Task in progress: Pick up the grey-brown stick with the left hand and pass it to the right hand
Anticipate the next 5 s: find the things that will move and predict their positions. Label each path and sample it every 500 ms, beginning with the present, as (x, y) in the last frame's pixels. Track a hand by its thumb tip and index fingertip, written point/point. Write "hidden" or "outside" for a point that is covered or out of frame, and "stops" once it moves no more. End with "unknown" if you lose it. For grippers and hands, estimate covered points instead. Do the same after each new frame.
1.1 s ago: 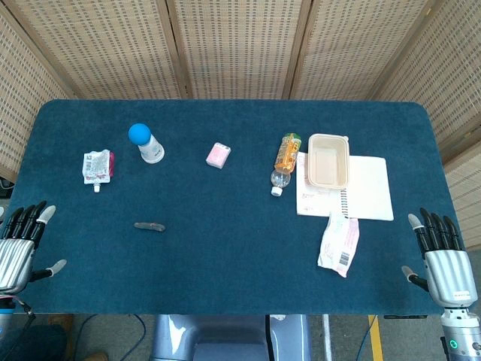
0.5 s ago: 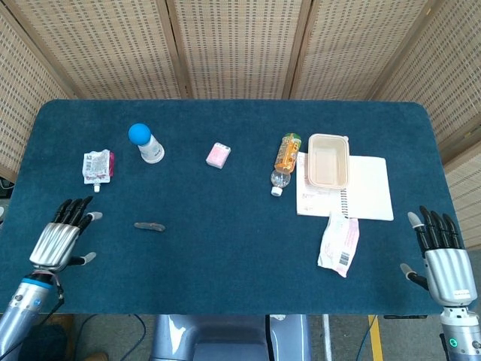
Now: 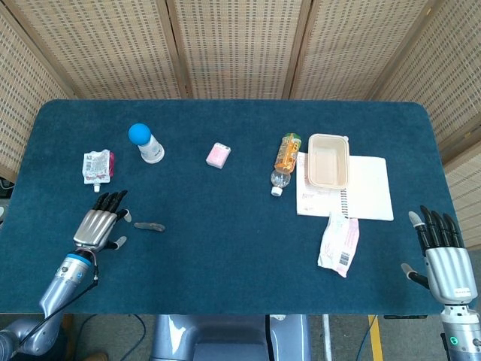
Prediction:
grey-brown stick: (150, 226) (150, 226) (150, 226) (150, 226) (149, 226) (148, 226) (148, 226) (157, 224) (188, 229) (235, 231) (256, 230)
left hand: (125, 238)/(129, 220) (134, 233)/(138, 220) (142, 231)/(145, 220) (144, 231)/(147, 221) (143, 230)/(146, 221) (142, 229)/(144, 222) (142, 229)/(144, 222) (151, 228)/(152, 221) (182, 233)/(185, 225) (229, 235)/(232, 227) (250, 235)/(253, 227)
right hand: (403, 265)/(411, 213) (400, 266)/(407, 214) (399, 266)/(406, 214) (400, 266)/(407, 214) (400, 267)/(407, 214) (400, 266)/(407, 214) (400, 267)/(407, 214) (398, 267)/(404, 215) (379, 265)/(379, 216) (336, 258)/(325, 220) (294, 248)/(279, 222)

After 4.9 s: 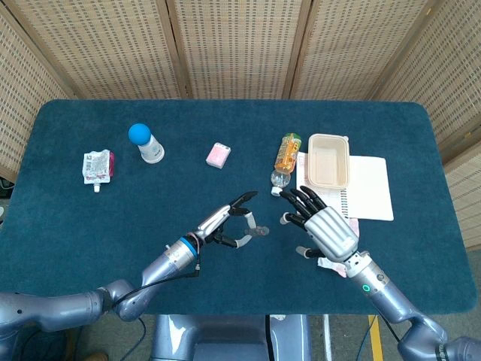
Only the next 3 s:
right hand: (298, 249)/(282, 222) (271, 239)/(258, 221) (271, 233)/(260, 220) (266, 234)/(263, 224) (265, 235)/(264, 226) (263, 235)/(260, 228) (261, 233)/(258, 227)

